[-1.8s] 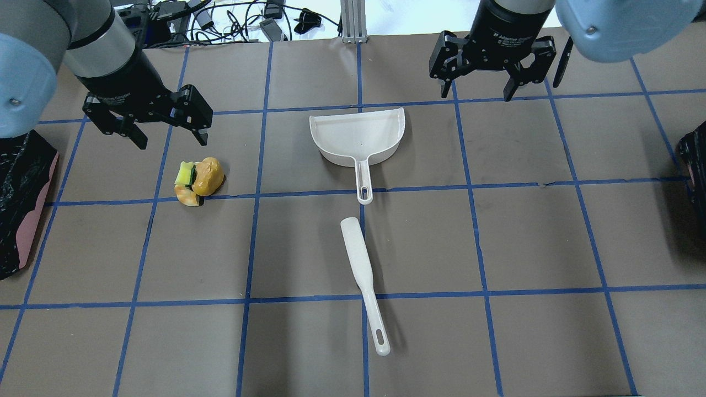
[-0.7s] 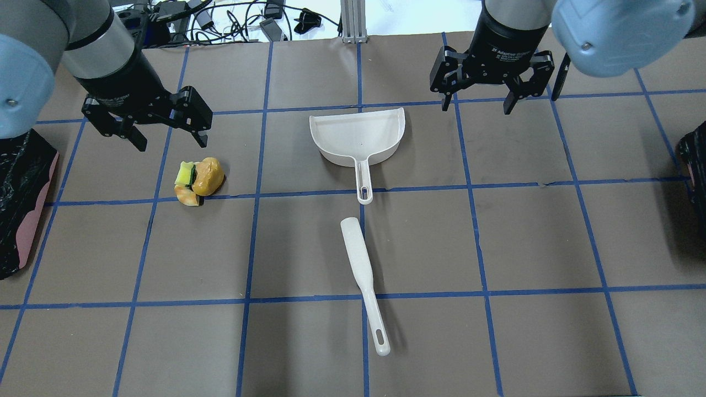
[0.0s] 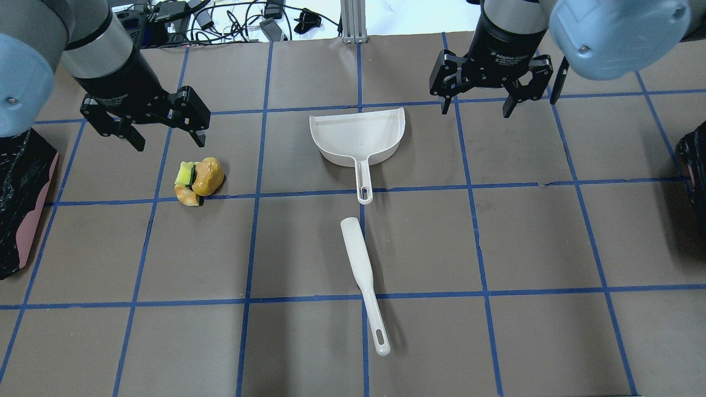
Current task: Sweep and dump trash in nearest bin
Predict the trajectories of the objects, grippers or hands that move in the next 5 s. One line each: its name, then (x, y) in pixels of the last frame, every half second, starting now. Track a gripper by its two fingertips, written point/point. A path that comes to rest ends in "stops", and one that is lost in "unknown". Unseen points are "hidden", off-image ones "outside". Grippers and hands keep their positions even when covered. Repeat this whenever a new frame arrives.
robot's left gripper: (146, 147)/(202, 143) (141, 146)/(197, 141) (138, 145)/(194, 140) (128, 135)/(182, 133) (145, 105)/(194, 102) (200, 88)/(246, 85) (271, 105)/(313, 101) (320, 134)/(361, 133) (341, 163)/(381, 162) (347, 180)/(385, 180) (358, 186)/(375, 186)
robot's right gripper: (446, 110)/(503, 113) (446, 110)/(503, 114) (446, 111)/(502, 114) (435, 139)/(488, 142) (388, 177)/(439, 180) (363, 242)/(413, 236) (361, 289)/(407, 278) (357, 310)/(398, 298) (359, 317)/(394, 307) (359, 324)/(387, 316) (366, 333)/(383, 328)

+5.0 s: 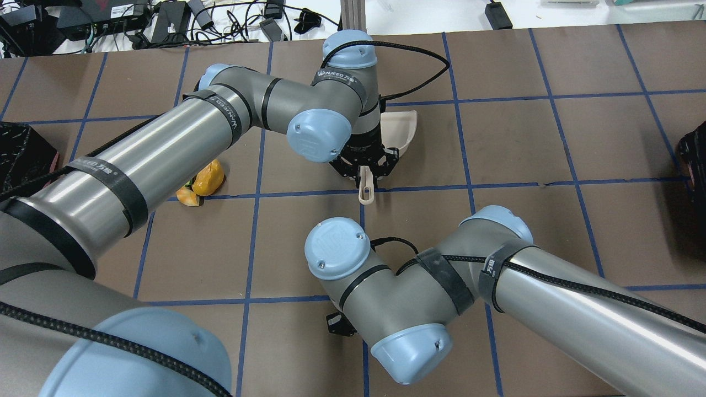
white dustpan: (367, 142) (358, 115) (339, 81) (260, 58) (166, 83) (113, 119) (104, 144) (109, 165) (114, 186) (120, 187) (123, 186)
white brush: hidden hidden hidden (361, 251) (346, 217) (325, 180) (306, 163) (277, 163) (248, 162) (227, 174) (210, 184)
robot's left gripper: (359, 186)/(374, 186) (359, 177)/(374, 176) (322, 129)/(338, 128) (223, 103)/(237, 103) (98, 118)/(110, 124) (23, 144)/(28, 154) (19, 151)/(19, 164) (30, 169)/(26, 181) (39, 172)/(33, 184) (48, 170)/(42, 182) (54, 167)/(48, 179)
robot's right gripper: (367, 332)/(382, 328) (368, 329)/(381, 326) (368, 323)/(381, 319) (367, 300)/(380, 297) (353, 268)/(366, 265) (331, 231)/(344, 228) (311, 212)/(323, 210) (280, 203)/(293, 201) (251, 210)/(263, 210) (225, 217)/(237, 217) (205, 232)/(217, 234)

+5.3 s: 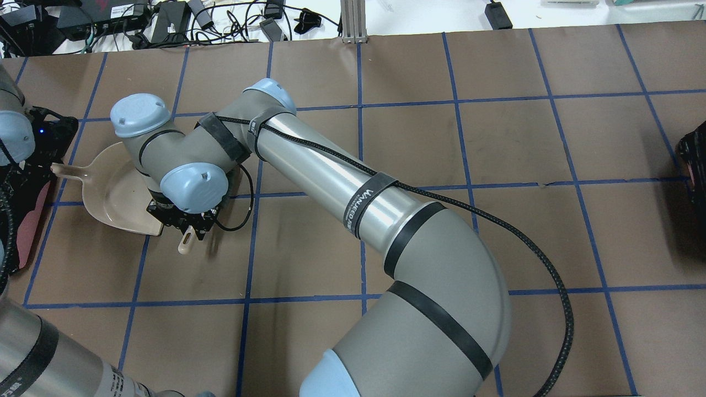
white dustpan: (125, 185) (125, 185) (125, 185) (125, 185) (125, 185) (126, 183) (129, 178) (129, 173) (109, 149) (45, 118) hidden
white brush: (202, 189) (179, 190) (157, 191) (135, 194) (130, 195) (147, 189) (177, 178) (247, 177) (310, 190) (339, 203) (352, 238)
yellow-green sponge piece: hidden hidden hidden hidden hidden hidden hidden (119, 169) (92, 147) (26, 122) hidden
round golden bread roll: hidden hidden hidden hidden hidden hidden hidden (143, 152) (116, 129) (46, 101) hidden
small croissant: hidden hidden hidden hidden hidden hidden hidden (145, 178) (123, 155) (62, 128) hidden
robot's left gripper: (56, 167)/(49, 178) (57, 166)/(51, 178) (57, 166)/(51, 178) (56, 166)/(50, 177) (57, 165)/(51, 177) (59, 163)/(53, 175) (62, 158)/(57, 170) (61, 156)/(55, 169) (33, 147)/(30, 160) outside outside
robot's right gripper: (192, 235)/(203, 236) (166, 232)/(178, 234) (139, 228)/(152, 231) (113, 234)/(126, 238) (102, 239)/(116, 242) (117, 233)/(132, 236) (157, 224)/(171, 227) (233, 230)/(246, 231) (309, 243)/(323, 243) (338, 254)/(352, 254) (351, 287)/(365, 287)

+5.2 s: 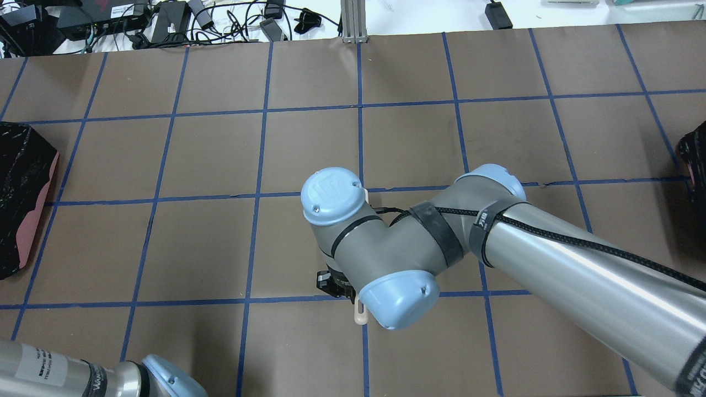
white dustpan: hidden hidden hidden hidden hidden hidden hidden (127, 37) (204, 60) (281, 84) (330, 110)
white brush: (356, 250) (359, 267) stops
robot's left gripper: outside outside outside outside outside outside outside (55, 65)/(67, 75) (173, 88)/(187, 94) (260, 119)/(275, 121) (307, 150)/(323, 151)
robot's right gripper: (356, 299)/(369, 299) (360, 315)/(373, 314) (360, 318)/(373, 317) (349, 317)/(383, 314) (341, 313)/(387, 308) (336, 294)/(385, 290) (344, 241)/(396, 232) (402, 174)/(456, 159) (476, 93)/(536, 80) (479, 105)/(537, 91) (486, 146)/(545, 132)

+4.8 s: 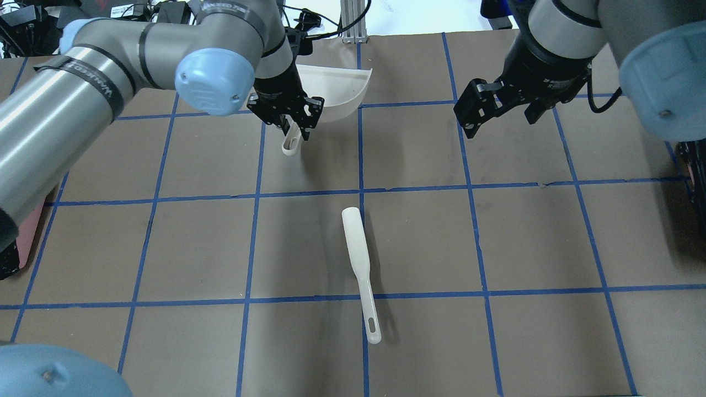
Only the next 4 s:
white dustpan: (320, 96) (340, 123) (355, 134) (364, 140) (365, 144) stops
robot's left gripper: (290, 136)/(306, 137) (315, 160)/(331, 161) (336, 172)/(351, 173) (349, 179)/(363, 180) (351, 185)/(367, 185) (340, 178)/(380, 177) (304, 153)/(346, 151) (214, 118)/(260, 114) (158, 108)/(209, 104)
robot's right gripper: (470, 132)/(528, 119) (502, 148)/(564, 133) (499, 152)/(561, 143) (495, 152)/(557, 146) (495, 150)/(557, 144) (495, 151)/(557, 144) (495, 151)/(557, 145) (493, 154)/(555, 148) (491, 156)/(553, 150)

